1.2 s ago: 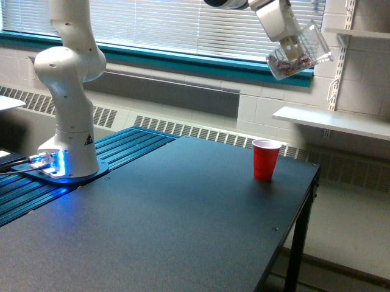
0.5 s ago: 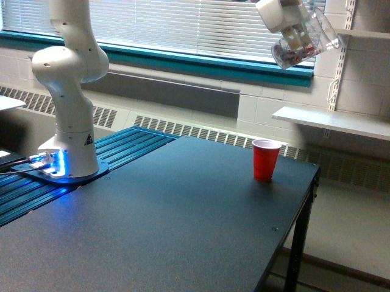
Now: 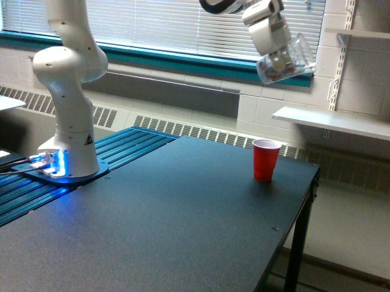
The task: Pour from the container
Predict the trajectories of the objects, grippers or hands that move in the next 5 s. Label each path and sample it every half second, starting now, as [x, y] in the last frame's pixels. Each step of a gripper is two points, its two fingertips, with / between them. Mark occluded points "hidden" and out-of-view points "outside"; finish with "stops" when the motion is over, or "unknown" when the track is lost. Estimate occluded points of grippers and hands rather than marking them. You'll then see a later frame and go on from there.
clear plastic cup: [286, 60] [271, 71] [260, 80] [251, 88] [244, 94] [241, 101] [238, 108] [238, 115] [240, 121] [245, 121] [243, 119]
small wrapped candies: [278, 71] [264, 80] [253, 90] [245, 96] [238, 101] [236, 108] [235, 114] [235, 120] [236, 127] [241, 127] [239, 124]
gripper: [285, 66]/[285, 65] [269, 77]/[269, 76] [258, 86]/[258, 85] [249, 92]/[249, 91] [243, 98]/[243, 97] [240, 103]/[240, 102] [237, 110]/[238, 109] [235, 118]/[235, 117] [238, 124]/[238, 123] [243, 124]/[243, 123] [241, 121]/[241, 119]

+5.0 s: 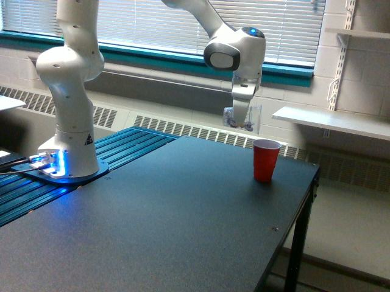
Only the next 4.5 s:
clear plastic cup: [243, 119] [246, 113] [247, 110] [249, 107] [252, 104] [254, 103] [254, 102] [255, 101] [258, 99] [260, 97]
small wrapped candies: [239, 124] [243, 119] [244, 116] [246, 113] [253, 112] [255, 111] [253, 109] [252, 107] [256, 106] [260, 105]
gripper: [241, 121]/[241, 119] [243, 116]/[243, 115] [245, 113]/[246, 112] [246, 110]/[246, 109] [250, 107]/[250, 105] [250, 105]/[251, 104] [250, 105]/[251, 103] [250, 103]/[251, 102] [253, 99]/[255, 98] [254, 98]/[256, 96]

